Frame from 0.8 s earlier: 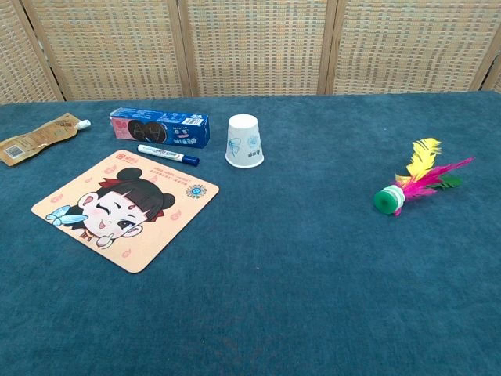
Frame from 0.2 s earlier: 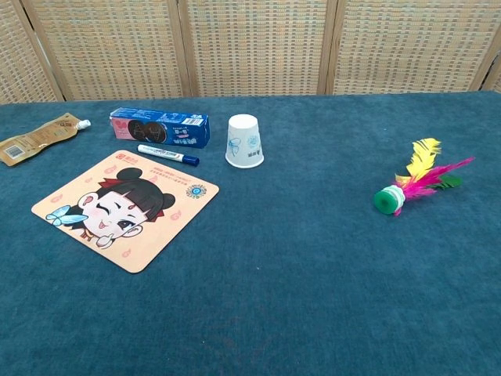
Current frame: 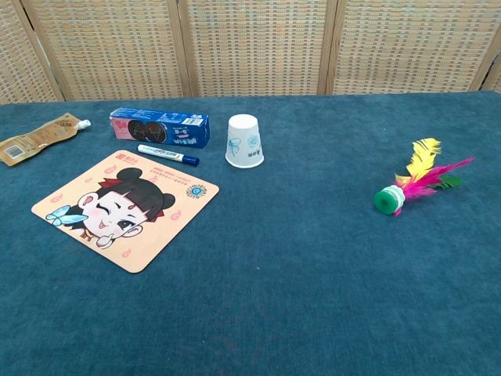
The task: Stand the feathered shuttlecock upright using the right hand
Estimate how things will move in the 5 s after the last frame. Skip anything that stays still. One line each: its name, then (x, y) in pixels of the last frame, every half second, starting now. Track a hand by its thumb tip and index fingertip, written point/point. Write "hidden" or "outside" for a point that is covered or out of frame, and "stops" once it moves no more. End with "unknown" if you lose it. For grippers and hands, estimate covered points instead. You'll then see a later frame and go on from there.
right five-fingered robot hand: outside outside (488, 155)/(473, 119) (471, 172)/(458, 137) (464, 179)/(454, 150) (457, 183)/(450, 160) (452, 177)/(449, 164) (452, 172)/(449, 166) (452, 174)/(449, 169) (450, 174)/(448, 169) (449, 171)/(449, 165)

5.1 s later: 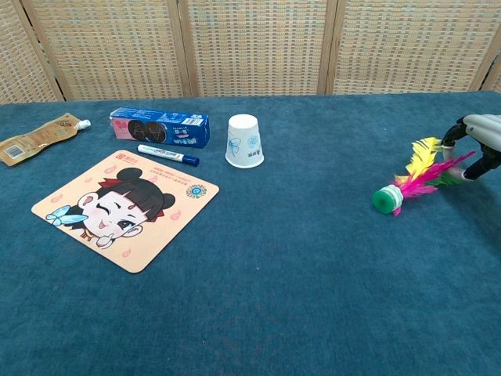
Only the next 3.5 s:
colorful feathered shuttlecock: (416, 177) (423, 156) (458, 114) (445, 135) (449, 144) (451, 148) stops
right five-fingered robot hand: (449, 170)/(449, 164) (453, 136)/(454, 129) (470, 101)/(472, 94) (473, 114)/(473, 106) (471, 125)/(472, 113) (475, 130)/(466, 108) (482, 130)/(459, 93) outside

